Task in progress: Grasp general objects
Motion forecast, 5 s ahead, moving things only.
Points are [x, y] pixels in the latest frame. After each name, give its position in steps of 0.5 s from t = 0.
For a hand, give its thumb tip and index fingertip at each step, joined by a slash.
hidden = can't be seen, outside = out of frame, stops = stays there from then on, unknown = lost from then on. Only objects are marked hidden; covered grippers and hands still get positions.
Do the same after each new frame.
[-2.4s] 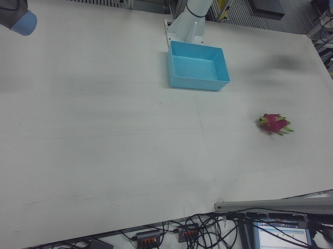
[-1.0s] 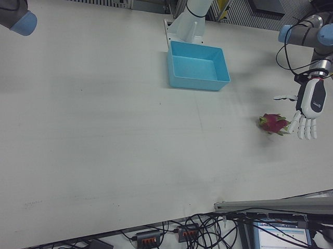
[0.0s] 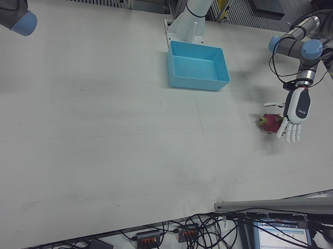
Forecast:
pink dragon fruit: [275, 123] [275, 123] [275, 123] [275, 123] [275, 123] [275, 122] [276, 115] [278, 98] [280, 80] [250, 60] [209, 39]
white five-fingered robot hand: [264, 105]/[278, 137] [264, 106]/[278, 139] [264, 108]/[278, 141] [264, 109]/[277, 142] [265, 111]/[275, 138] [265, 113]/[273, 134] [267, 106]/[272, 125] [271, 86]/[273, 110] [274, 66]/[274, 95] [247, 45]/[242, 73] [210, 25]/[199, 49]

